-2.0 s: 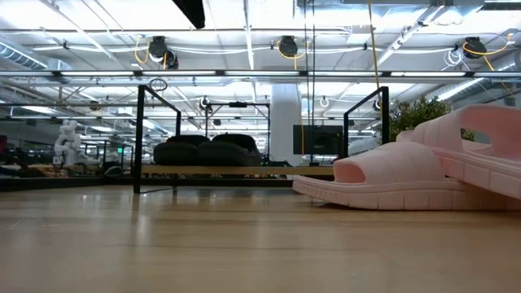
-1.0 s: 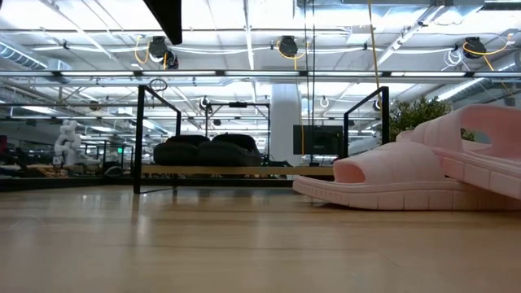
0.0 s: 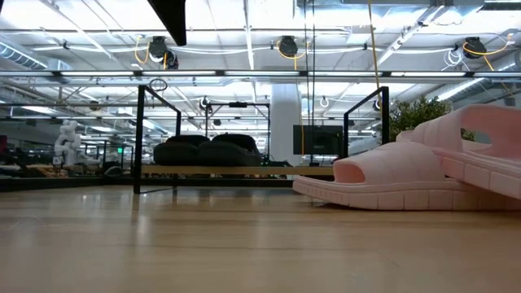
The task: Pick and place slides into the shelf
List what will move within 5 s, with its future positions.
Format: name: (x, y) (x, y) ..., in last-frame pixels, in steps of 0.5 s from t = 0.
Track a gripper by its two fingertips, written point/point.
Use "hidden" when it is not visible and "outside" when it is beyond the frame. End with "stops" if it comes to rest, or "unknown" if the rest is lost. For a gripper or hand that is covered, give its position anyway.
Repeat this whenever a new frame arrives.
pink slide sandal: (479, 150) (479, 150) (479, 150) (479, 150) (479, 150) (479, 150) (482, 150) (484, 150) (471, 119) (417, 26) (331, 22)
robot's left gripper: (181, 46)/(182, 47) (182, 46)/(183, 47) (183, 45)/(184, 46) (184, 45)/(184, 46) (184, 44)/(184, 46) (187, 43)/(187, 45) (187, 43)/(187, 45) (187, 43)/(187, 45) (187, 43)/(187, 45) (187, 43)/(187, 45) (187, 24)/(188, 25)
robot's right gripper: outside outside/(502, 19) outside outside/(511, 64) outside/(511, 89) outside/(503, 118) (498, 143)/(486, 138) (484, 144)/(483, 143) (478, 117)/(477, 117) (434, 4)/(434, 4) (339, 25)/(339, 25)

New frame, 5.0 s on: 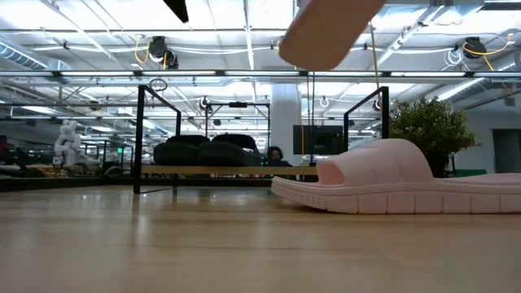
pink slide sandal: (331, 22) (311, 59) (317, 96) (328, 118) (339, 137) (341, 143) (343, 149) stops
robot's left gripper: (187, 24)/(188, 25) (163, 0)/(164, 0) (163, 8)/(163, 8) (156, 31)/(157, 32) stops
robot's right gripper: (339, 25)/(339, 25) (307, 56)/(307, 56) (318, 97)/(318, 97) (331, 111)/(331, 111) (338, 125)/(338, 125) (339, 131)/(339, 131) (342, 137)/(342, 137) (342, 138)/(342, 137) (343, 139)/(343, 139) (346, 142)/(345, 137) (346, 144)/(346, 136)

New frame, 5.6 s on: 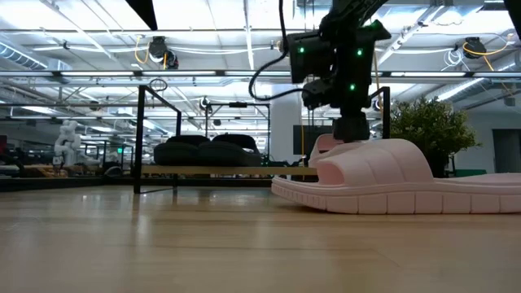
robot's left gripper: (156, 32)/(157, 32) (157, 32)/(157, 32) (160, 32)/(161, 32) (163, 17)/(163, 17) outside outside (213, 8)/(211, 6) outside (196, 16)/(194, 15) stops
robot's right gripper: (348, 141)/(347, 129) (349, 105)/(352, 101) (336, 0)/(336, 23) outside/(401, 10) (417, 38)/(426, 75) outside outside (387, 55)/(403, 94) (379, 90)/(397, 121) (374, 105)/(393, 134) (361, 130)/(382, 158)

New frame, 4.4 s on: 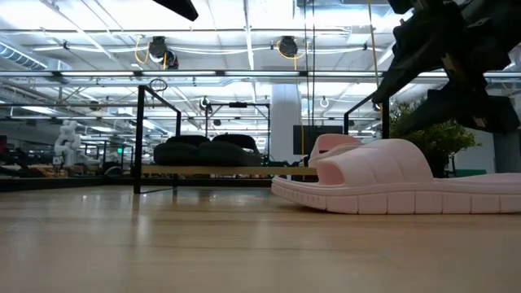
pink slide sandal: (399, 181) (399, 181) (399, 181) (373, 127) (347, 71) (332, 14) (332, 3) (314, 4) (298, 6) (293, 7) (289, 9)
robot's left gripper: (195, 17)/(193, 16) (196, 18)/(193, 17) (196, 18)/(193, 17) (189, 25)/(186, 25) (165, 52)/(163, 52) outside outside outside outside outside outside
robot's right gripper: (374, 103)/(393, 131) (365, 125)/(385, 153) (360, 135)/(375, 155) (341, 107)/(342, 108) (310, 26)/(310, 26) outside outside outside outside outside outside

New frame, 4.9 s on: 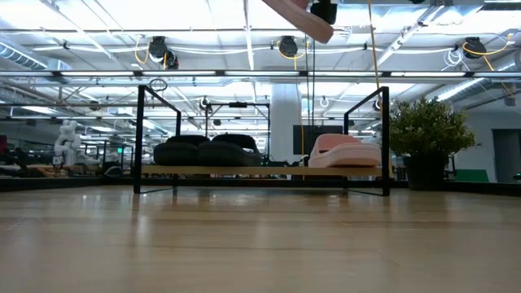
pink slide sandal: (293, 10) (272, 8) (271, 8) (268, 10) (264, 10) (260, 9) (261, 7) (267, 3) (266, 3) (258, 4) (266, 3)

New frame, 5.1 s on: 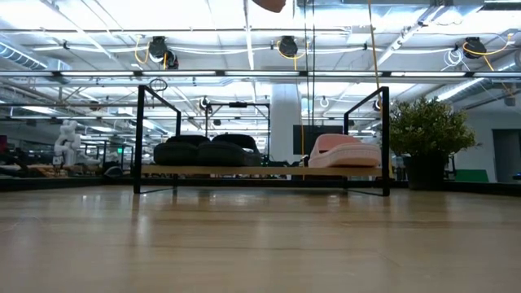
pink slide sandal: (268, 3) (266, 3) (265, 2) (264, 2) (263, 2) (264, 3) (263, 3) (263, 3) (261, 5) (256, 5) (253, 6)

